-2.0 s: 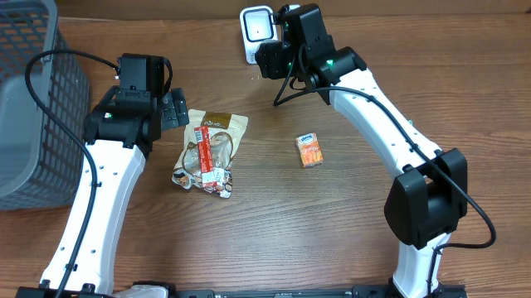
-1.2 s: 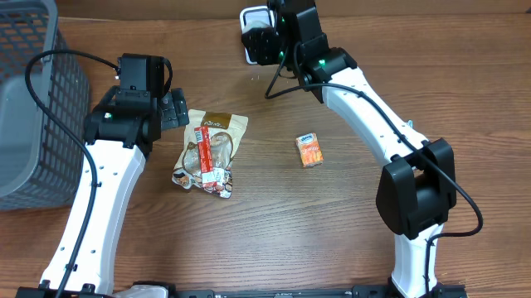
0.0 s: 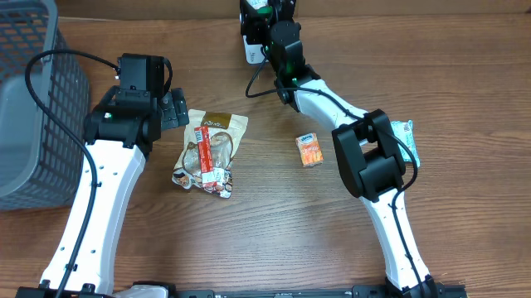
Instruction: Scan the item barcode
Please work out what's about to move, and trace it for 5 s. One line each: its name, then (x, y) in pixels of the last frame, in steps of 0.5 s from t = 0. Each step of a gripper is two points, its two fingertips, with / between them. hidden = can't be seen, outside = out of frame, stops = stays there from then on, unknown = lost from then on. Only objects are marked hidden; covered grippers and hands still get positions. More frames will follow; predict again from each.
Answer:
green-lidded jar: (260, 6) (263, 13) (264, 15) hidden hidden hidden (386, 151) stops
robot's right gripper: (247, 4)/(269, 4) (251, 18)/(272, 17) (254, 15)/(275, 15) (265, 8)/(290, 9) (316, 108)/(343, 107) (354, 146)/(379, 148) (366, 149)/(406, 155) (329, 111)/(368, 116) (318, 132)/(330, 133) (309, 148)/(322, 149) (308, 149)/(320, 150)

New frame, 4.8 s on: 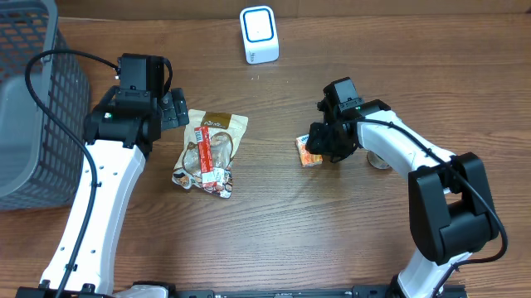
small orange packet: (309, 150) (309, 152) (308, 155) (295, 144) (285, 135) (291, 136) (302, 146) (310, 149) (311, 138) (304, 131) (289, 163)
robot's right gripper: (308, 148)/(320, 149) (309, 153)/(319, 154) (312, 156)/(313, 157) (300, 146)/(300, 147) (290, 137)/(290, 137) (295, 137)/(295, 137) (308, 152)/(308, 152) (320, 155)/(320, 155) (320, 146)/(320, 146) (311, 135)/(311, 135) (294, 161)/(294, 161)

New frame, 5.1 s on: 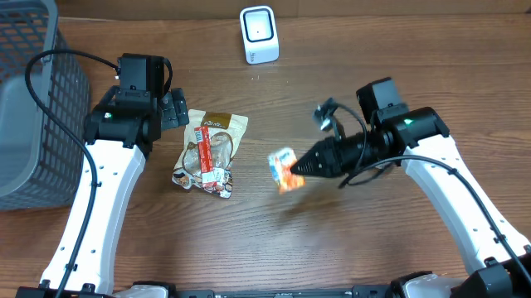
small orange packet: (285, 171) (300, 202) (295, 196) (308, 143) (317, 101) (289, 46) hidden hidden (261, 13) (265, 10) hidden
robot's right gripper: (294, 172)/(294, 172) (308, 203)/(308, 203) (303, 195)/(303, 195) (314, 146)/(314, 146) (324, 104)/(324, 104) (294, 48)/(294, 48) (270, 25)/(270, 25) (266, 18)/(266, 18) (267, 23)/(267, 23) (275, 21)/(275, 21) (315, 26)/(315, 26)

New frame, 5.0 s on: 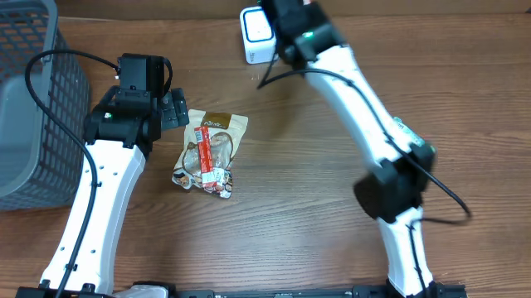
small orange packet: hidden (385, 114) (366, 114) (354, 113) stops
robot's right gripper: (315, 26)/(315, 26) (389, 108)/(393, 109) (371, 130)/(384, 134) (322, 125)/(340, 132) (231, 159)/(250, 156) (205, 172)/(223, 165) (206, 174)/(223, 168) (208, 177)/(219, 173) (213, 175)/(213, 175) (218, 178)/(218, 178) (251, 176)/(251, 176)

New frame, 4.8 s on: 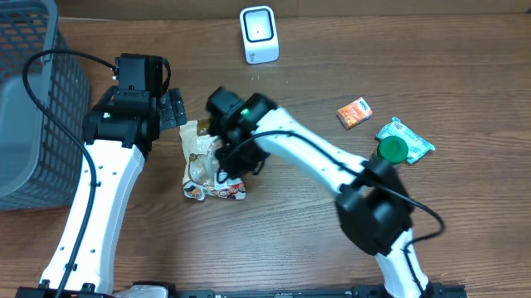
red stick sachet: hidden (267, 162) (272, 167) (280, 175) (280, 175) (286, 175) (291, 170) (288, 157) (299, 179) (297, 178) (291, 173)
robot's right gripper: (234, 175)/(234, 175) (267, 169)/(267, 169) (291, 184)/(292, 183) (299, 181)/(305, 176) (291, 175)/(300, 172) (290, 194)/(299, 191) (309, 194)/(309, 194) (298, 181)/(298, 181) (317, 204)/(317, 204) (322, 204)/(322, 204) (315, 200)/(315, 200)

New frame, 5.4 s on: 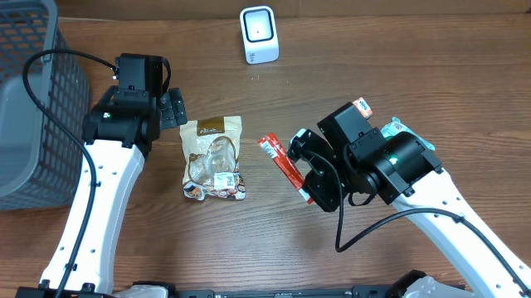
red stick sachet: (286, 168) (284, 163) (281, 148) (274, 97) (266, 36) (262, 22) (275, 25) (291, 30) (287, 35) (283, 37) (307, 70)
robot's right gripper: (307, 190)/(307, 190) (305, 185)/(305, 185) (300, 173)/(300, 173) (304, 122)/(304, 122) (297, 56)/(297, 56) (289, 43)/(289, 43) (294, 25)/(294, 25) (307, 47)/(307, 47) (308, 41)/(308, 41) (288, 42)/(288, 42) (328, 102)/(328, 102)

